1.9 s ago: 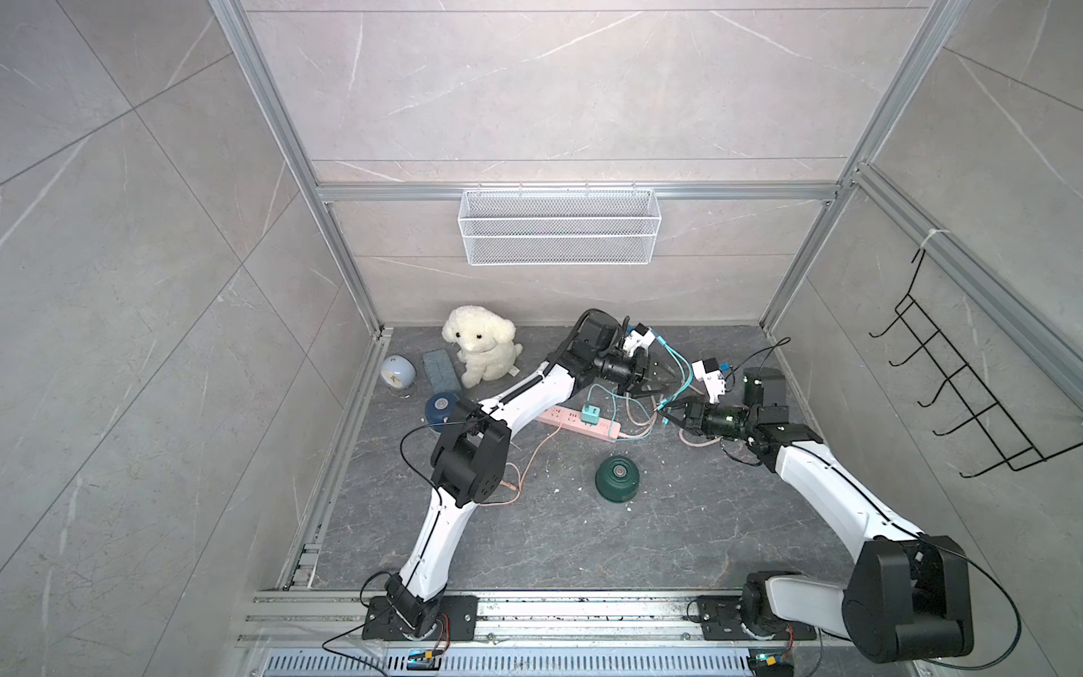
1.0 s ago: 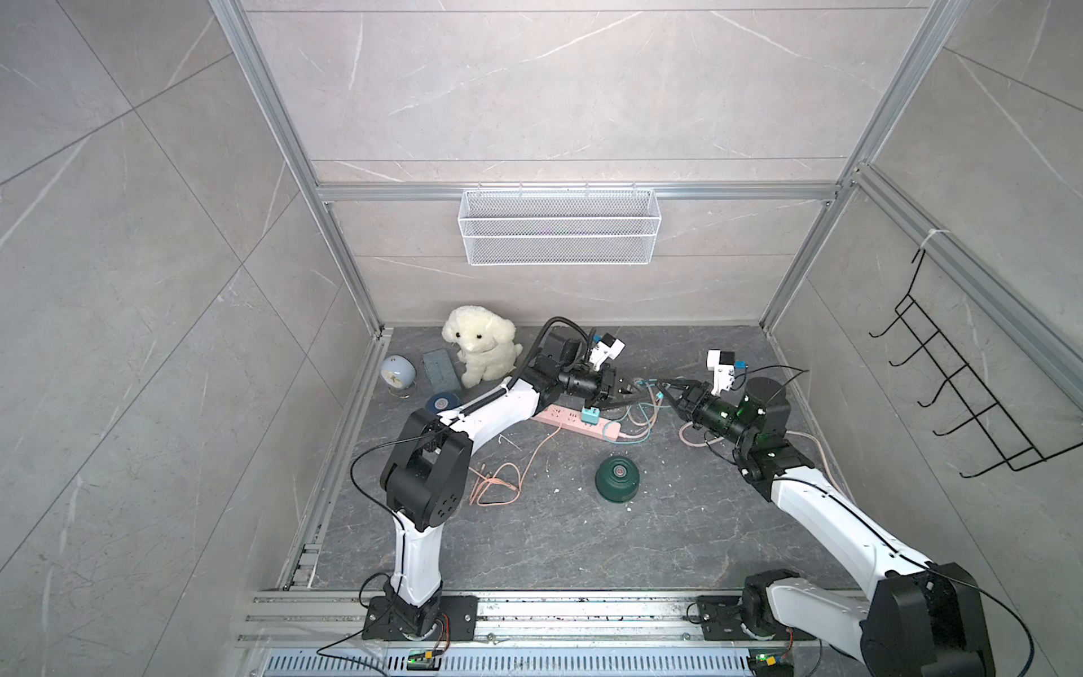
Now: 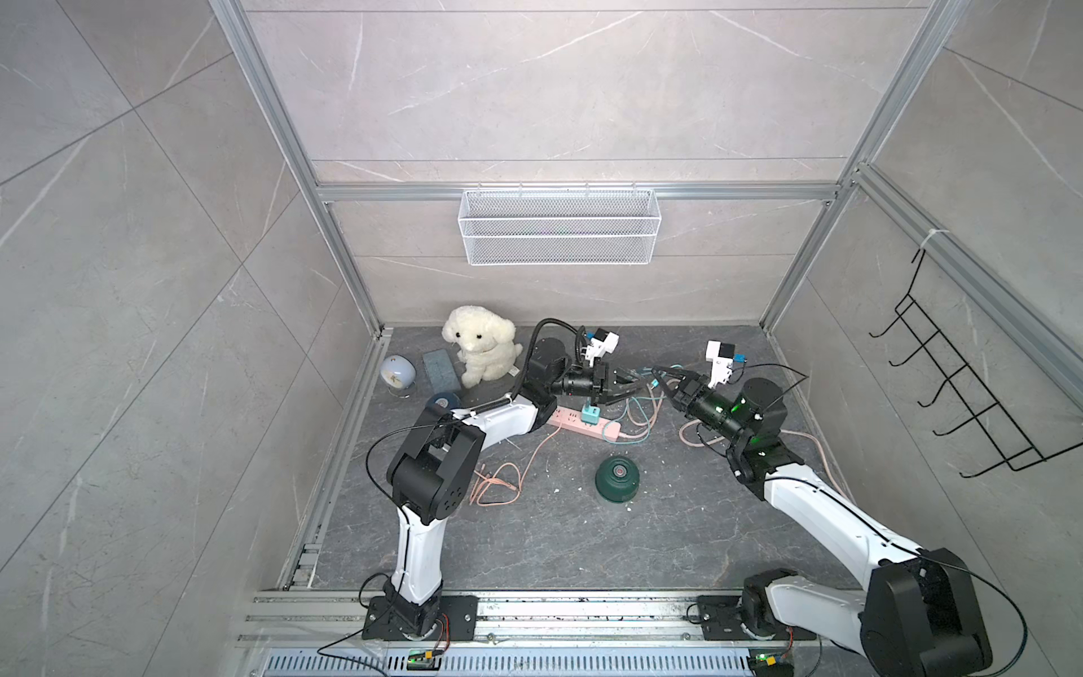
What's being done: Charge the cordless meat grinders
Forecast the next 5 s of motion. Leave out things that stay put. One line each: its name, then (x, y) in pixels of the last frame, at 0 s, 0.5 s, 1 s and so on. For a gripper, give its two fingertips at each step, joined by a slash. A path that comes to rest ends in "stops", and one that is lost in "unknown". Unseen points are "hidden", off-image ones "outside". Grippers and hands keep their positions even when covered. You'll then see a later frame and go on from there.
teal charging cable: (640, 401) (640, 402) (640, 403) (640, 403) (638, 401) (639, 408) (640, 415) (645, 450) (652, 455) (652, 459) (645, 471)
robot's left gripper: (644, 389)/(647, 382) (647, 383)/(649, 378) (646, 388)/(649, 382) (643, 391)/(647, 384) (649, 391)/(651, 389) (638, 393)/(639, 392) (635, 429)/(635, 429) (619, 468)/(619, 468) (623, 469)/(624, 469) (622, 466)/(622, 467) (616, 441)/(618, 443)
robot's right gripper: (653, 369)/(654, 370) (649, 371)/(650, 372) (648, 375)/(649, 376) (649, 371)/(649, 372) (644, 369)/(645, 369) (647, 386)/(654, 390) (657, 423)/(663, 418) (651, 443)/(655, 432) (632, 457)/(633, 448) stops

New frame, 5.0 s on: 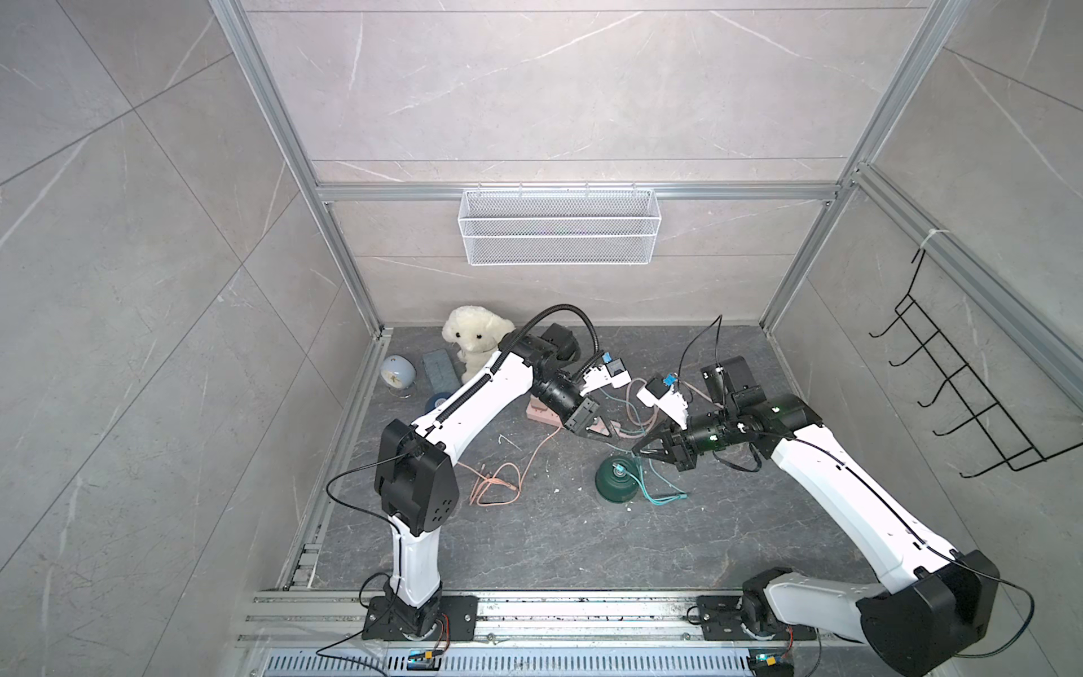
robot's left gripper: (616, 441)/(618, 443) (592, 426)/(598, 429) (586, 427)/(593, 428) (586, 426)/(593, 427) (594, 427)/(600, 428) (609, 439)/(612, 442) (612, 444)/(614, 446) stops
robot's right gripper: (634, 451)/(634, 450) (641, 456)/(650, 448) (625, 477)/(634, 466) (621, 470)/(623, 468) (623, 465)/(624, 464) (615, 456)/(616, 455) (613, 456)/(614, 455) (612, 455)/(612, 454) (609, 458)/(613, 451) (611, 459)/(613, 456) (618, 458)/(619, 456)

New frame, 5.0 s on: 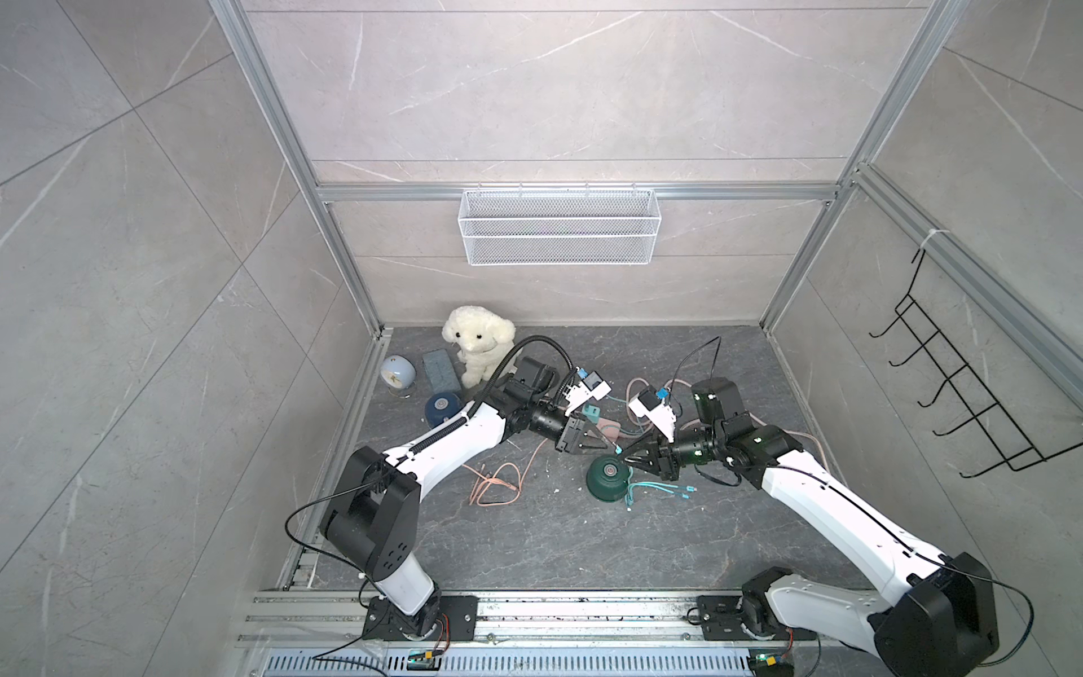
teal charging cable: (641, 474) (645, 484) (645, 506) stops
robot's left gripper: (614, 451)/(614, 452) (606, 444)/(611, 449) (591, 440)/(601, 447) (591, 450)/(604, 458) (591, 447)/(604, 456) (591, 446)/(604, 455) (591, 445)/(604, 454) (591, 446)/(604, 455) (598, 455)/(615, 469) (601, 456)/(617, 478) (610, 456)/(613, 490)
robot's right gripper: (618, 458)/(619, 456) (625, 464)/(625, 463) (635, 506)/(637, 505) (629, 502)/(630, 502) stops

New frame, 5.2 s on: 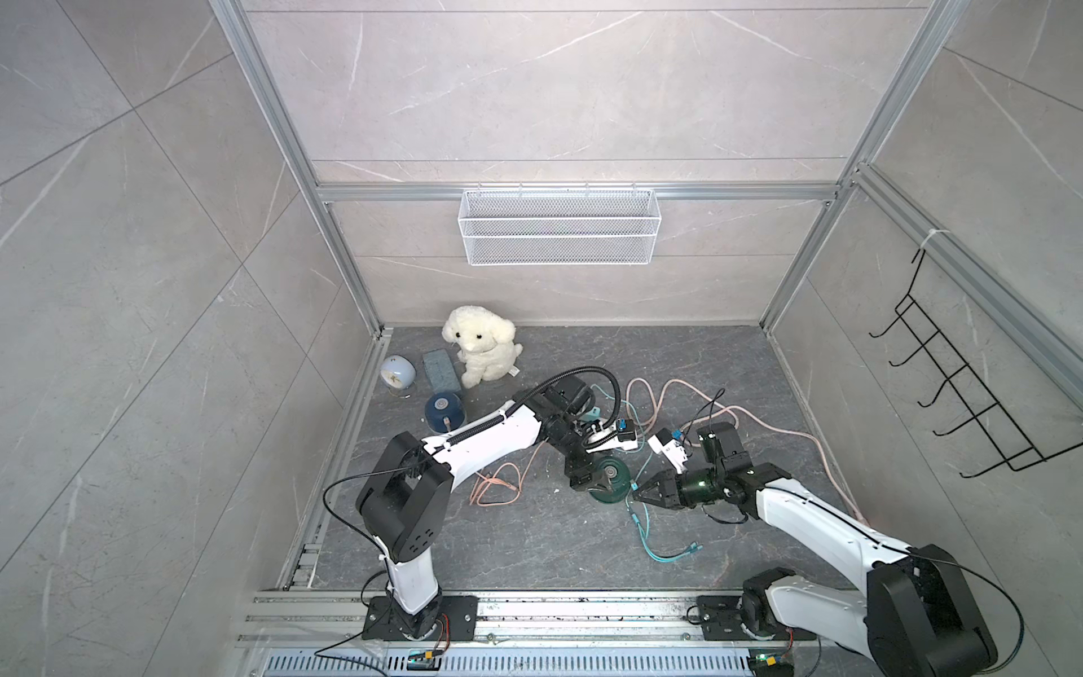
dark green round meat grinder: (609, 479) (604, 483) (599, 486) (585, 485) (572, 483) stops
teal charging cable: (643, 501) (642, 501) (638, 503) (632, 507) (627, 511) stops
robot's left gripper: (611, 456)/(612, 492) (612, 464)/(608, 502) (605, 466)/(605, 502) (575, 456)/(581, 491) (579, 461)/(580, 496) stops
robot's right gripper: (633, 496)/(635, 496) (629, 492)/(630, 492) (622, 492)/(624, 493) (609, 506)/(610, 505) (595, 505)/(597, 505) stops

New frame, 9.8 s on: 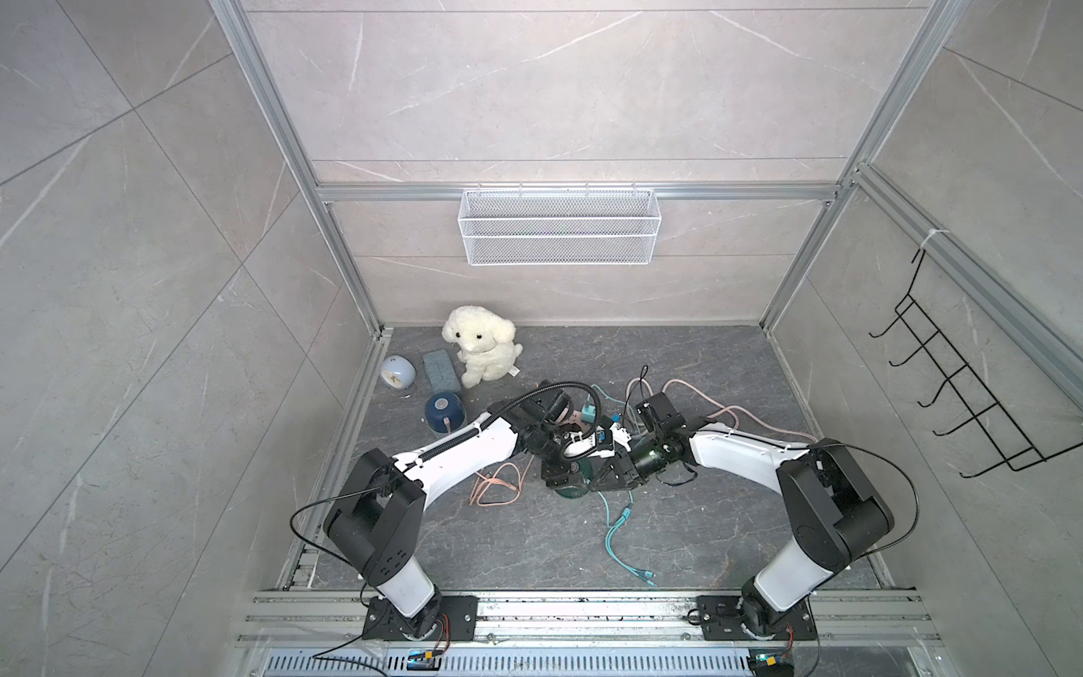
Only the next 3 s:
robot's left gripper: (587, 456)/(587, 489) (581, 471)/(582, 504) (544, 438)/(559, 477) (411, 442)/(458, 441) (397, 451)/(437, 439) (403, 433)/(443, 425) (403, 433)/(443, 424)
robot's right gripper: (590, 487)/(591, 487) (591, 475)/(596, 474) (621, 457)/(630, 455) (681, 416)/(722, 417) (718, 422)/(761, 434) (703, 419)/(744, 425) (687, 416)/(728, 418)

